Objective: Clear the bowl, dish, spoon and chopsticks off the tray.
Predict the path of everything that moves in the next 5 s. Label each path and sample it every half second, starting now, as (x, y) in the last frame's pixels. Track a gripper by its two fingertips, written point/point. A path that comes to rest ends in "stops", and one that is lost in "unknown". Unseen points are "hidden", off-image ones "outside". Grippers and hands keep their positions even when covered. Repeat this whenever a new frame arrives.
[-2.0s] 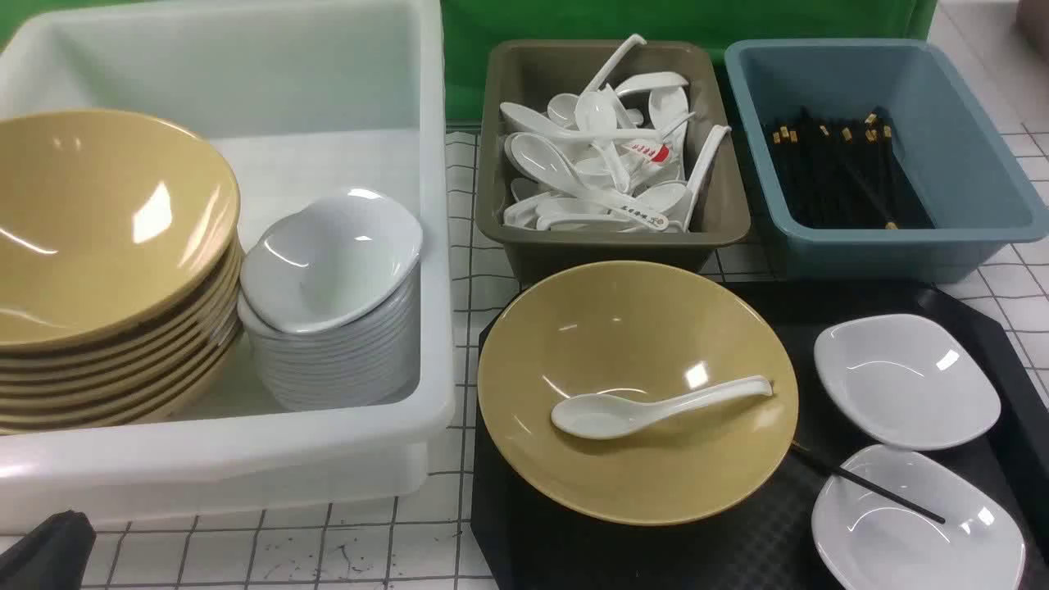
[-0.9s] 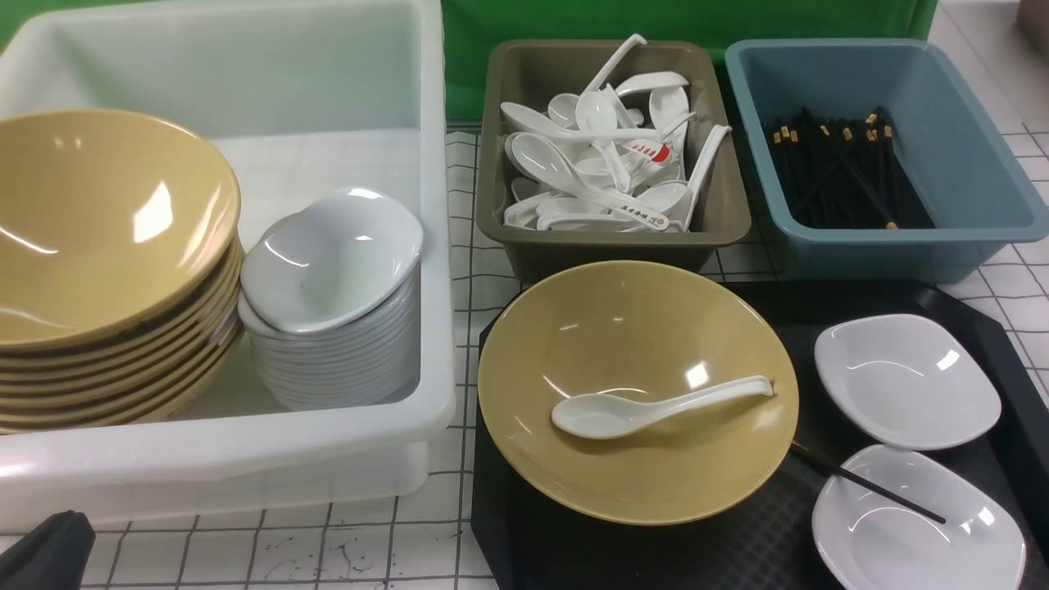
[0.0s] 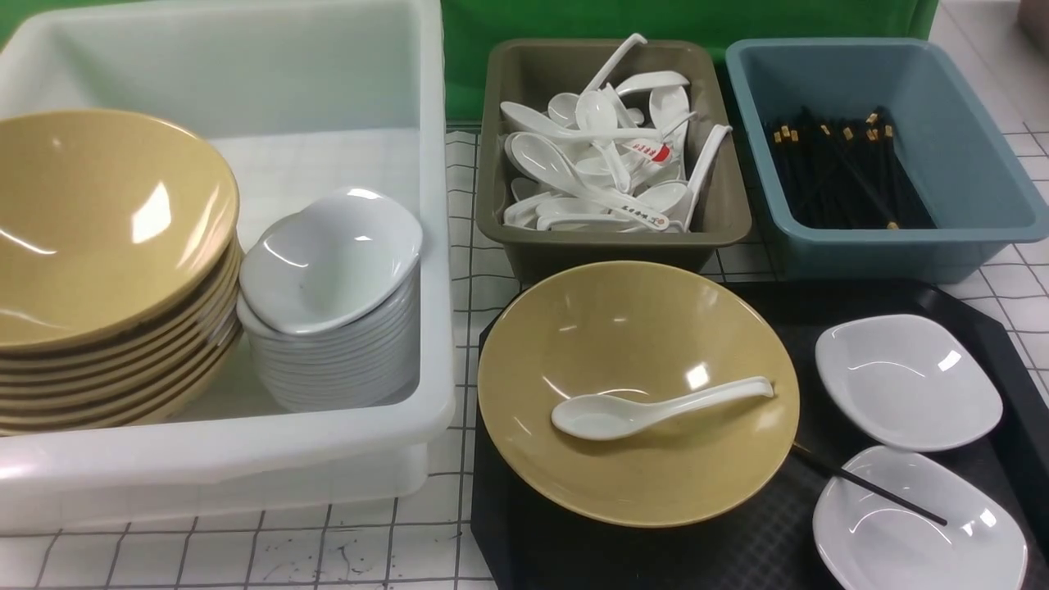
white soup spoon: (656, 410) (656, 410) (656, 410) (660, 398) (672, 370) (716, 269) (631, 154) stops
large tan bowl: (638, 393) (638, 393) (638, 393) (638, 393) (638, 393) (638, 393) (638, 393) (638, 393) (638, 393) (638, 393) (667, 413)
robot's left gripper: outside outside (338, 270)/(338, 270) (642, 328)/(661, 365) (656, 401)/(664, 425) (713, 305)/(716, 311) (649, 102)/(677, 118) (570, 213)/(612, 249) (563, 253)/(607, 287) (547, 286)/(596, 316) (555, 352)/(578, 368)
robot's right gripper: outside outside outside (1022, 519)/(1027, 516) (1017, 506)/(1022, 503) (1016, 501)/(1021, 498) stops

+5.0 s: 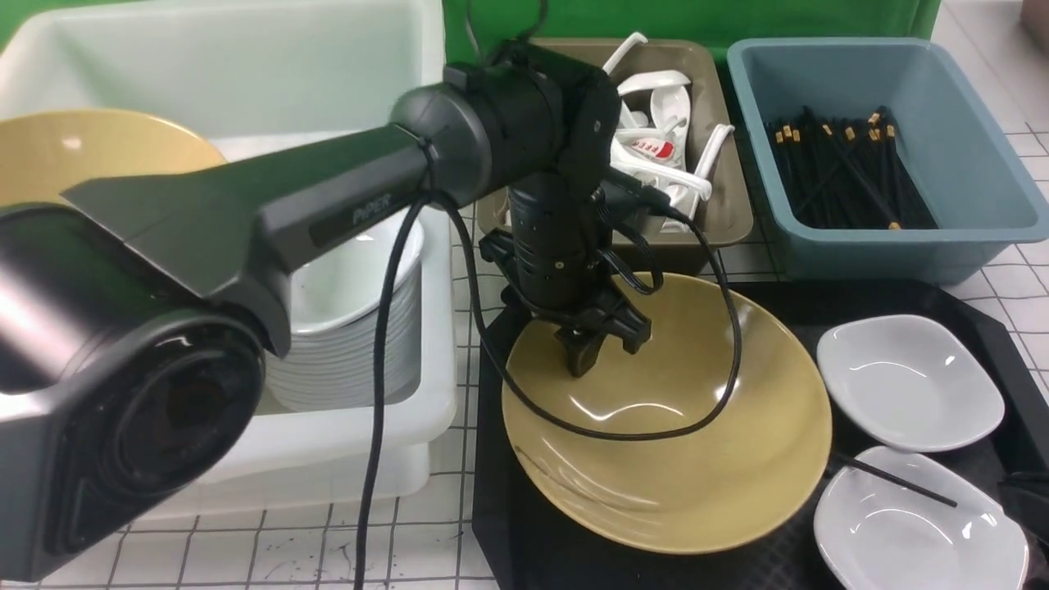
large tan bowl: (667, 413) (741, 326) (345, 109) (73, 176) (72, 213) stops
black chopstick with gold band: (797, 439) (797, 439) (797, 439) (797, 439) (797, 439) (796, 440) (795, 442) (802, 373) (815, 257) (825, 166) (829, 172)
robot's left gripper: (555, 352)/(578, 368) (627, 223)/(630, 224) (242, 8)/(246, 8) outside outside (111, 104)/(143, 110) outside outside outside stops
robot's right gripper: (1014, 497)/(1020, 494) (1012, 499)/(1021, 495) (1009, 501)/(1019, 496) (1007, 490)/(1018, 486) (1004, 491)/(1017, 486) (906, 443)/(946, 422) (767, 445)/(794, 419) (764, 369)/(771, 362) outside (791, 195)/(828, 191) (705, 418)/(734, 400)

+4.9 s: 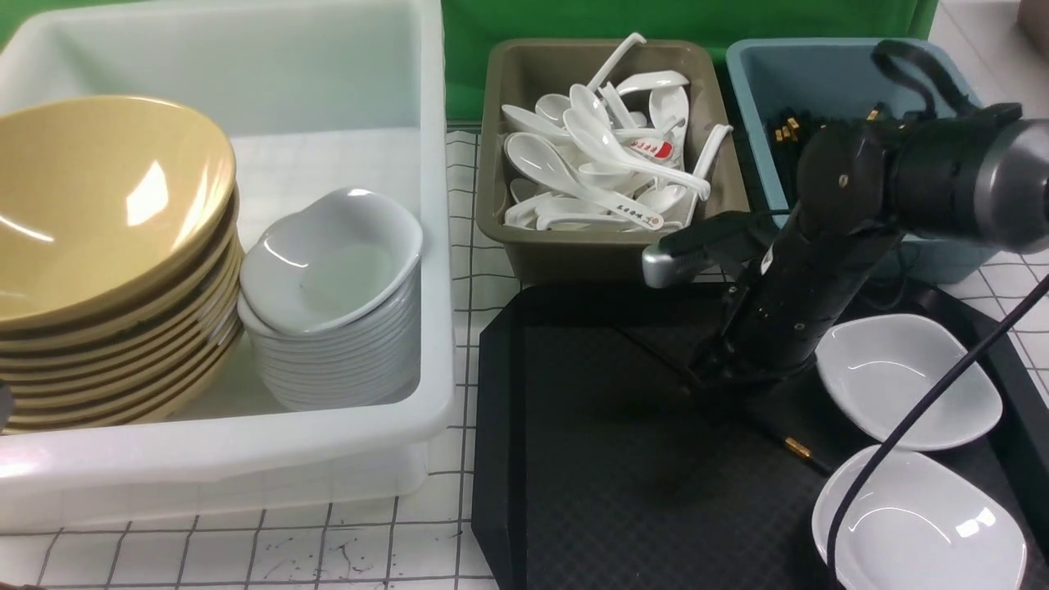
black chopstick with gold band: (728, 402) (728, 402) (728, 402) (708, 411) (797, 79) (810, 170) stops
small white dish: (920, 526) (920, 526) (920, 526) (920, 526) (920, 526) (920, 526) (939, 528) (954, 529) (882, 526) (745, 430) (505, 291)
robot's right gripper: (709, 413)/(740, 396) (720, 420)/(722, 418) (725, 412)/(743, 397) (715, 416)/(721, 410) (781, 49)/(791, 45) (836, 147)/(873, 141) (941, 520)/(979, 506) (944, 464)/(984, 450) (926, 507)/(959, 496) (818, 430)/(825, 428) (503, 164)/(512, 160)

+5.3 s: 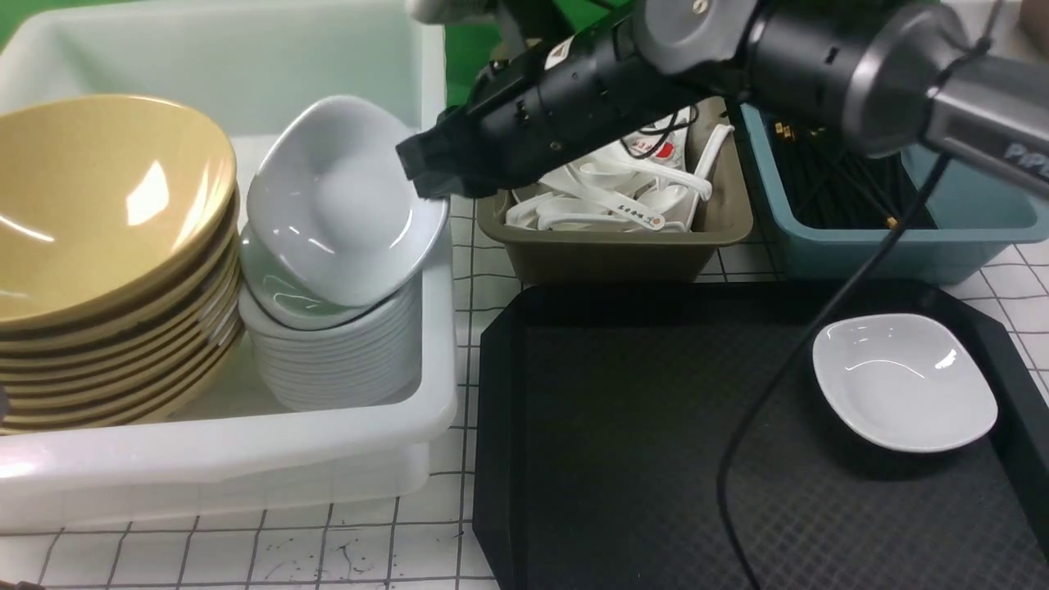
small white dish: (346, 202) (329, 255) stops
small white dish: (903, 382) (903, 382) (878, 392) (829, 408) (792, 409) (659, 294) (420, 180) (325, 254) stops
robot's right gripper: (424, 184)/(436, 182) (478, 201)/(518, 178) (838, 356)/(874, 347) (761, 376)/(764, 376) (855, 402)/(902, 402) (814, 285)/(821, 285) (425, 172)/(440, 168) outside outside outside outside

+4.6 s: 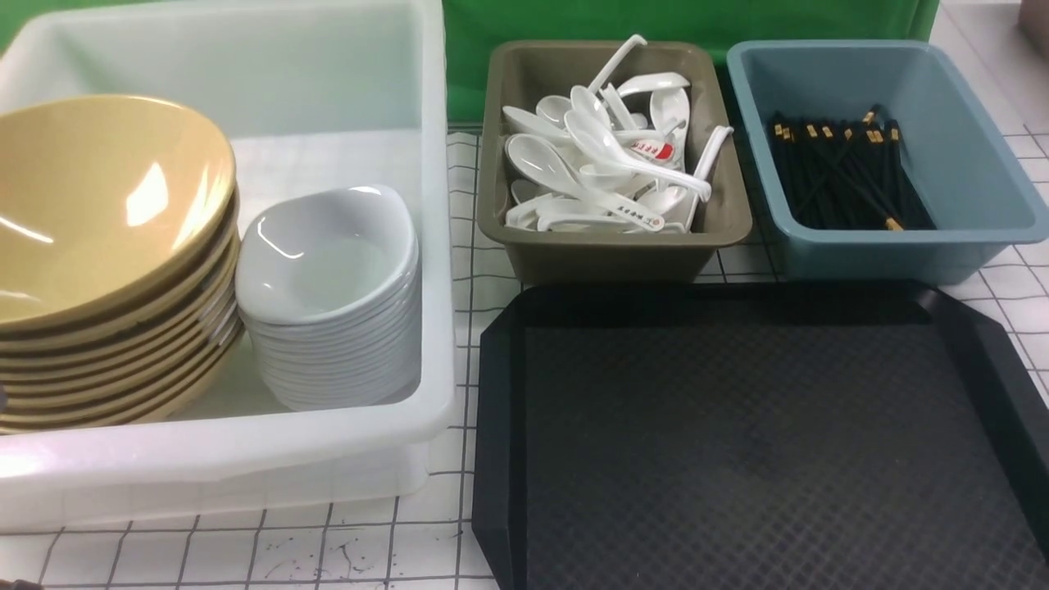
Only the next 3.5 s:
robot's left gripper: outside outside outside outside outside (62, 539)/(62, 539) stops

